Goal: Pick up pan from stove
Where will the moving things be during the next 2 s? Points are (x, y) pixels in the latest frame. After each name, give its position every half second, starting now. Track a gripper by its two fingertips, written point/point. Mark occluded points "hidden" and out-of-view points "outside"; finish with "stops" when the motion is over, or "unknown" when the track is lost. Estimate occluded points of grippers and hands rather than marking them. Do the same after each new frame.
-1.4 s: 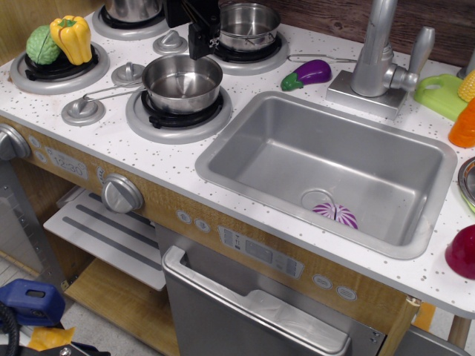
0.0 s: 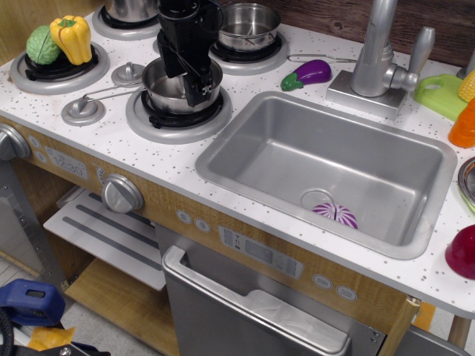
small steel pan: (182, 84) (182, 84) (182, 84) (168, 81) (165, 56)
black robot gripper: (172, 76)/(194, 105) (173, 86)/(194, 114) (175, 93)/(194, 121) (178, 103)/(186, 117) (181, 82)/(188, 93)

